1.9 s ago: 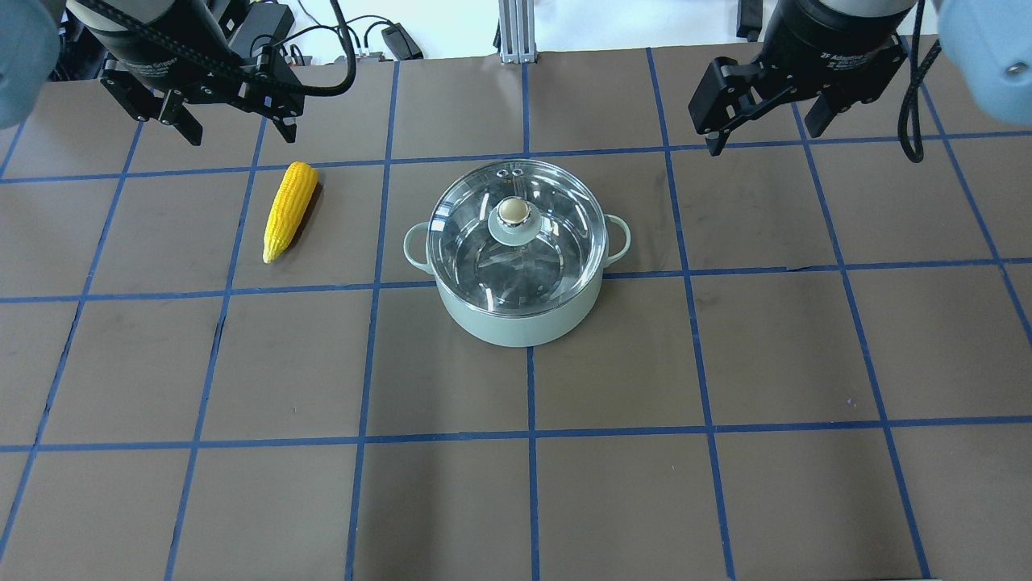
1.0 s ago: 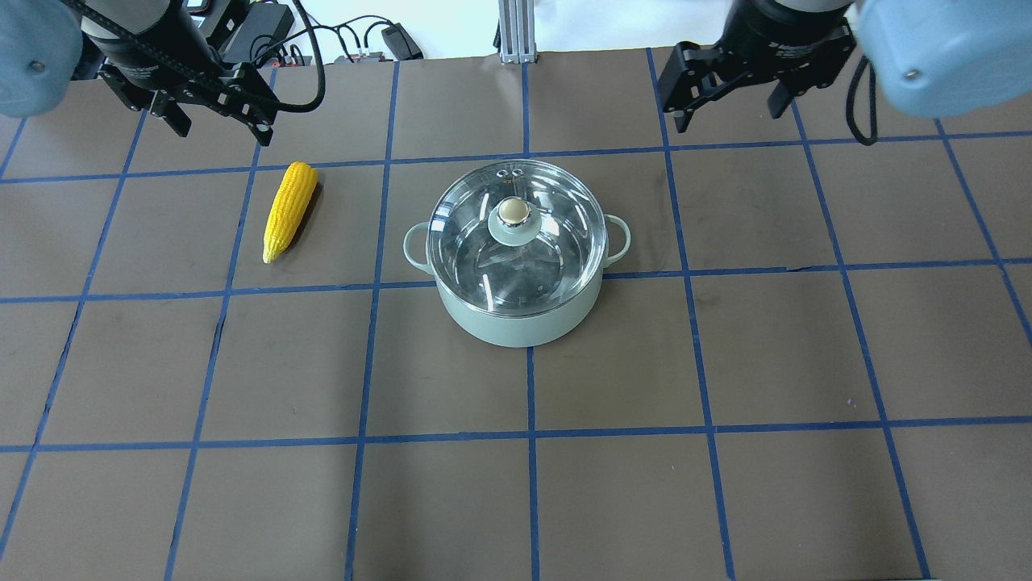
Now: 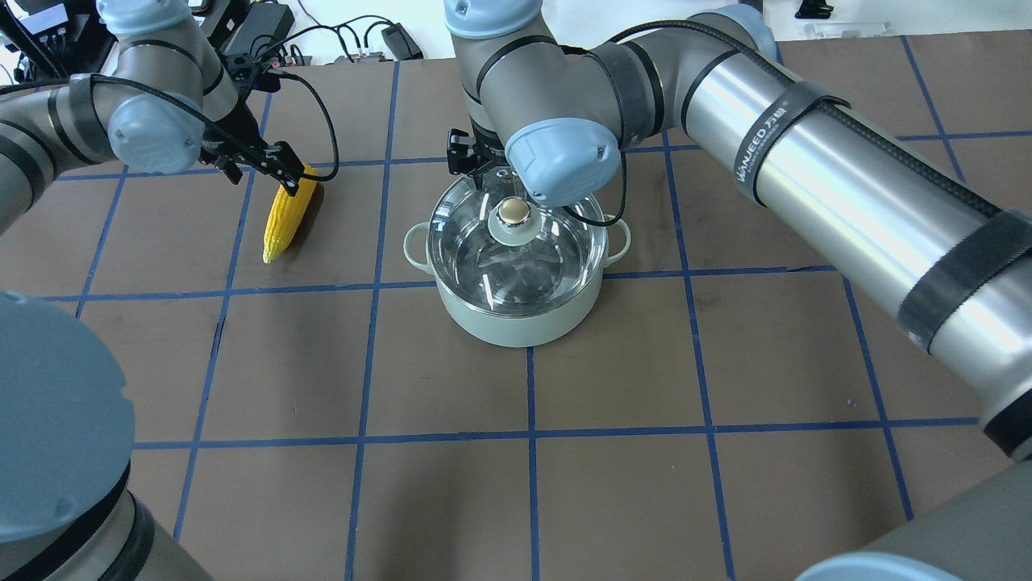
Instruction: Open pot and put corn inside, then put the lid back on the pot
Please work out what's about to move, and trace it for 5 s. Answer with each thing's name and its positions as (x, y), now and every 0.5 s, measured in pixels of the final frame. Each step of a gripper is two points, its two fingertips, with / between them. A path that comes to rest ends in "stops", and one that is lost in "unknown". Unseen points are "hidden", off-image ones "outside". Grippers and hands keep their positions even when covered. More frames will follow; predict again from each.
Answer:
yellow corn cob: (289, 210) (289, 210) (289, 210) (288, 205) (287, 189) (286, 174) (320, 175) (406, 200) (491, 224) (514, 236) (516, 243)
glass pot lid with knob: (516, 236) (516, 236) (516, 236) (547, 228) (641, 203) (735, 179) (798, 166) (816, 168) (834, 170) (830, 171) (819, 170)
robot's left gripper: (233, 178)/(286, 189) (250, 194)/(297, 207) (256, 203)/(299, 215) (259, 207)/(299, 217) (267, 210)/(292, 216) (252, 191)/(270, 192) (318, 147)/(340, 145) (435, 153)/(457, 150) (493, 205)/(514, 203) (505, 237)/(527, 237) (475, 223)/(537, 222)
robot's right gripper: (481, 184)/(547, 187) (476, 200)/(540, 203) (483, 212)/(539, 214) (494, 212)/(528, 213) (542, 169)/(579, 168) (693, 129)/(735, 128) (787, 140)/(829, 135) (808, 143)/(850, 133) stops

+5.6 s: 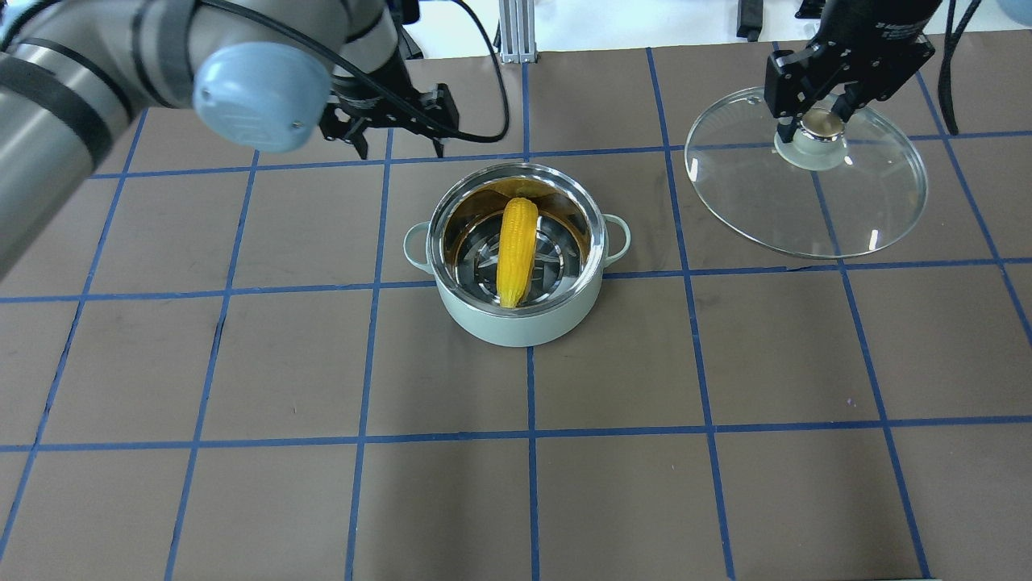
glass pot lid with knob: (806, 169) (648, 177) (530, 212) (509, 230) (510, 237) (511, 237) stops
robot's left gripper: (371, 156)/(441, 154) (246, 131)/(321, 131) (184, 127)/(264, 128) (176, 125)/(258, 126) (177, 134)/(260, 135) stops
robot's right gripper: (784, 142)/(826, 136) (645, 141)/(686, 138) (500, 182)/(537, 181) (483, 204)/(518, 203) (487, 213)/(521, 212) (487, 214)/(522, 212) (490, 214)/(524, 213) (495, 213)/(529, 211) (496, 213)/(530, 211) (494, 212)/(532, 210) (524, 161)/(589, 156)

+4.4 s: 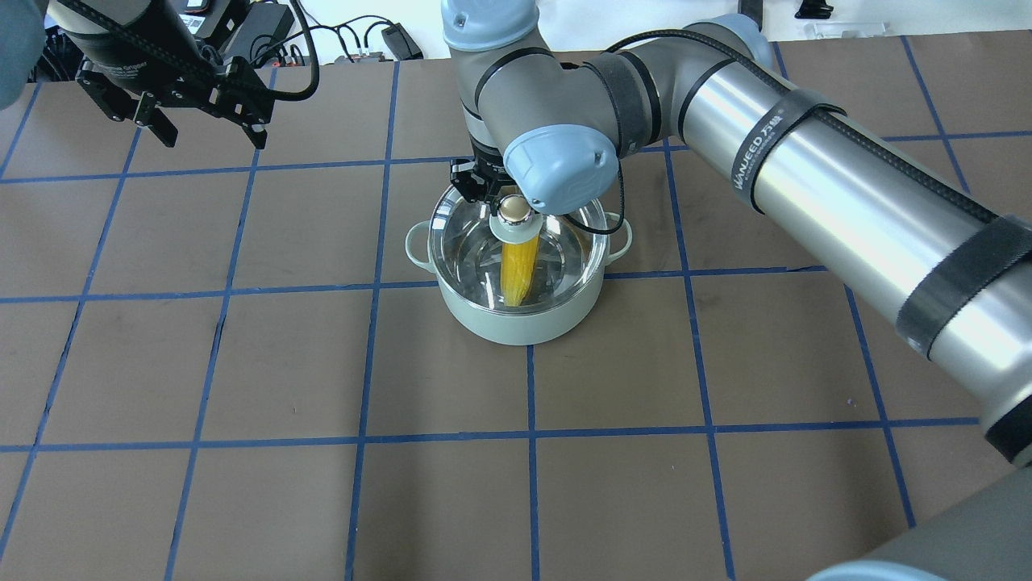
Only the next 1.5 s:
robot's right gripper: (495, 213)/(530, 211) (504, 182)/(566, 178) (619, 110)/(696, 99) (699, 114)/(787, 101)

